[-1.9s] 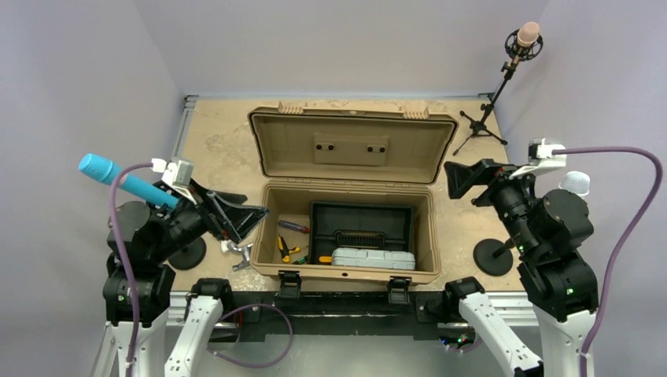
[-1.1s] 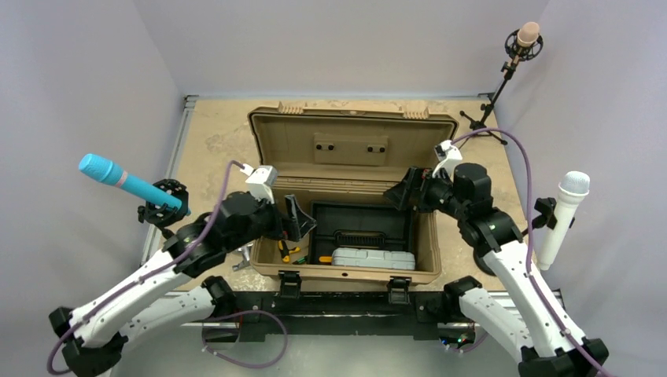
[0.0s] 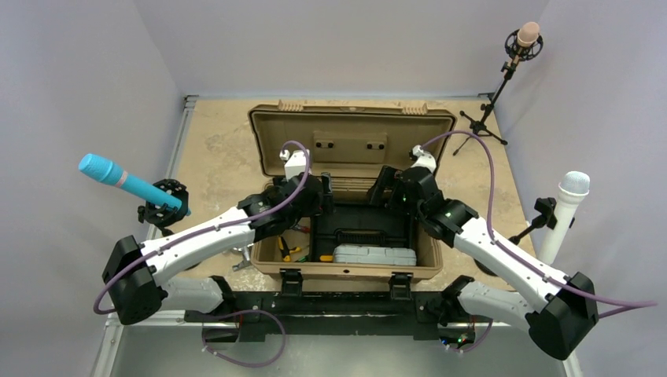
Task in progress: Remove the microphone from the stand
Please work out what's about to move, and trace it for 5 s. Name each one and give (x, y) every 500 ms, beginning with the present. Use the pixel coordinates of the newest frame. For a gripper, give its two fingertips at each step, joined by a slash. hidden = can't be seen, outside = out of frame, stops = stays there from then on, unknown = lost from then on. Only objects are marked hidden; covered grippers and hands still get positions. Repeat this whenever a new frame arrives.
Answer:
tan toolbox with open lid: (350, 192) (349, 187) (348, 186) (349, 191) (350, 187) (351, 173) (350, 168) (348, 165) (344, 153) (342, 123) (340, 104)
robot's left gripper: (299, 199)/(331, 198) (294, 192)/(325, 190) (300, 201)/(332, 200) (300, 205)/(331, 204) (301, 203)/(331, 202) (300, 195)/(329, 194) (294, 186)/(324, 184) (292, 189)/(321, 187) (286, 177)/(315, 175) (287, 148)/(315, 143) (289, 129)/(316, 123)
robot's right gripper: (370, 191)/(399, 198) (367, 180)/(396, 186) (371, 187)/(400, 194) (379, 199)/(408, 210) (373, 192)/(399, 204) (372, 185)/(398, 197) (370, 175)/(396, 187) (368, 172)/(395, 181) (362, 158)/(388, 168) (361, 131)/(385, 142) (359, 113)/(383, 123)

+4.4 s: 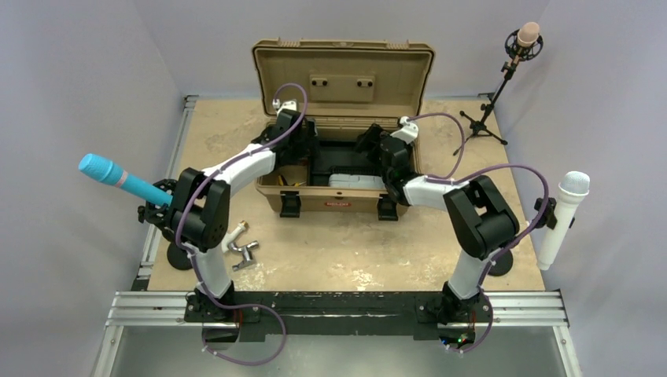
tan toolbox with open lid: (342, 126) (340, 106) stops
blue microphone: (130, 183) (130, 183) (130, 183) (130, 183) (130, 183) (130, 183) (130, 183) (130, 183) (128, 185) (123, 170) (116, 142)
robot's left gripper: (287, 151)/(315, 147) (290, 130)/(316, 124) (279, 109)/(309, 103) (282, 158)/(309, 164) (174, 207)/(211, 216) (97, 225)/(144, 205) (110, 200)/(153, 172) (117, 206)/(147, 173) (124, 198)/(140, 177) (125, 191)/(135, 178) (113, 172)/(124, 159)
robot's right gripper: (361, 135)/(385, 146) (359, 113)/(383, 124) (371, 91)/(399, 100) (343, 128)/(373, 126) (294, 177)/(317, 160) (289, 181)/(312, 164) (292, 177)/(315, 162) (296, 170)/(319, 155) (301, 165)/(325, 152) stops

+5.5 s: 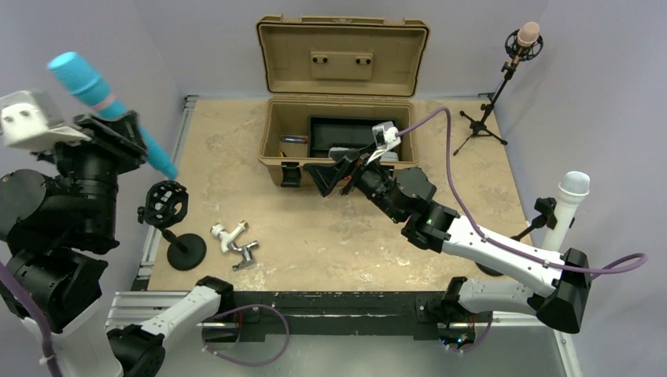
blue microphone: (109, 110) (287, 191) (307, 231) (315, 240) (322, 245) (330, 241) (333, 240) (333, 240) (331, 243) (324, 248) (318, 254)
robot's left gripper: (117, 115)/(135, 109) (289, 190)/(299, 192) (303, 226)/(314, 225) (312, 237)/(323, 235) (320, 237)/(328, 231) (328, 241)/(335, 234) (319, 248)/(343, 228) (306, 236)/(334, 219) (288, 214)/(320, 210) (241, 191)/(274, 193) (161, 193)/(201, 188)
robot's right gripper: (306, 164)/(330, 152) (377, 149)/(394, 146) (387, 149)/(404, 150) (394, 152)/(410, 153) (394, 153)/(410, 154) (400, 154)/(416, 156) (400, 154)/(415, 156) (395, 156)/(411, 157) (370, 159)/(391, 160) (337, 166)/(361, 164) (296, 180)/(317, 170)

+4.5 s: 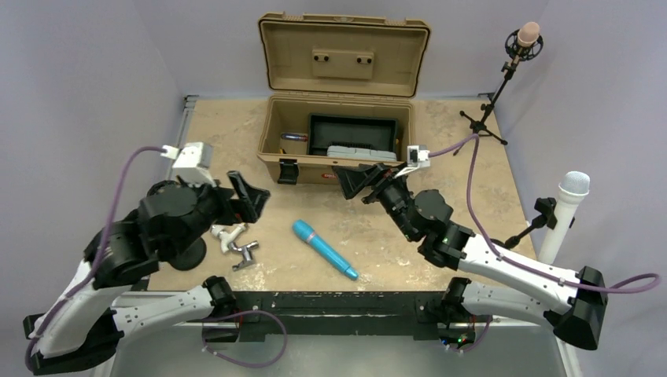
blue microphone: (323, 248) (318, 254) (311, 262) (306, 270) stops
black round-base stand with shock mount: (174, 225) (174, 225) (174, 225) (174, 225) (174, 224) (174, 220) (177, 216) (180, 209) stops
robot's left gripper: (235, 190)/(269, 192) (158, 193)/(198, 189) (131, 197)/(171, 185) (132, 204)/(170, 193) (140, 209)/(176, 197) (142, 209)/(180, 194) (158, 194)/(204, 184) (137, 195)/(181, 174) (112, 224)/(144, 189) (116, 239)/(138, 207) (123, 219)/(144, 195)
robot's right gripper: (335, 166)/(359, 164) (292, 182)/(312, 171) (201, 208)/(213, 203) (170, 213)/(186, 216) (161, 211)/(174, 213) (166, 204)/(175, 205) (178, 201)/(184, 199) (186, 192)/(193, 188) (193, 188)/(201, 180) (214, 165)/(222, 153) (228, 167)/(240, 156)

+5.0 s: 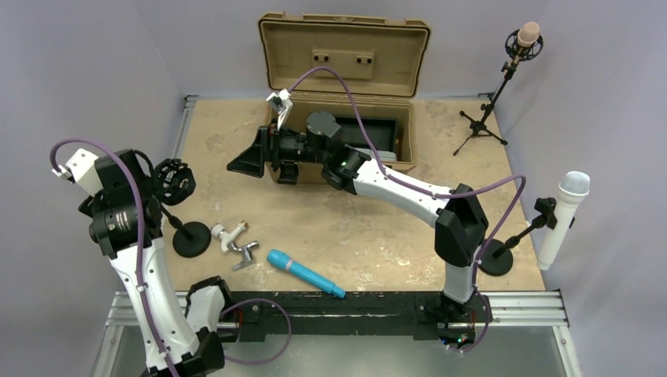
robot's left gripper: (125, 217)/(145, 193) (127, 213)/(146, 190) (128, 217)/(148, 194) (128, 214)/(146, 190) (147, 228)/(163, 203) (157, 229)/(173, 207) (161, 233)/(180, 209) (131, 216)/(157, 185) (129, 216)/(154, 188) (129, 217)/(154, 189) (136, 221)/(160, 193)

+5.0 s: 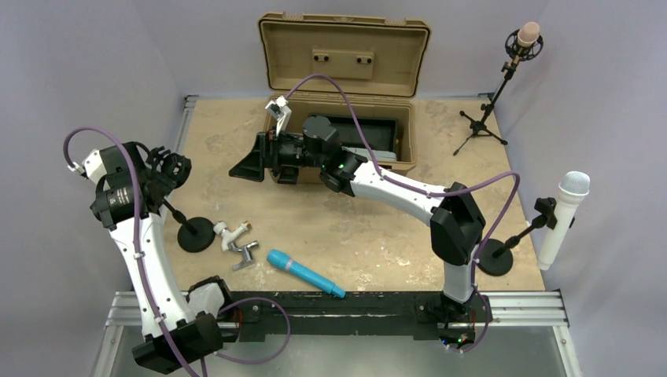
robot's left gripper: (138, 221)/(161, 193) (141, 222)/(165, 194) (137, 205)/(148, 192) (148, 187)/(151, 184) (152, 185)/(155, 182) (151, 187)/(153, 184) (162, 204)/(164, 202) (150, 215)/(176, 187) (214, 143)/(246, 137) (304, 134)/(331, 149) (304, 146)/(332, 168)
robot's right gripper: (230, 172)/(243, 163) (230, 172)/(243, 163) (230, 173)/(243, 163) (230, 173)/(243, 163) (230, 173)/(243, 163) (230, 174)/(243, 165) (229, 174)/(243, 165) (232, 173)/(247, 163) (279, 145)/(307, 133) (365, 158)/(397, 166) (423, 179)/(442, 204)

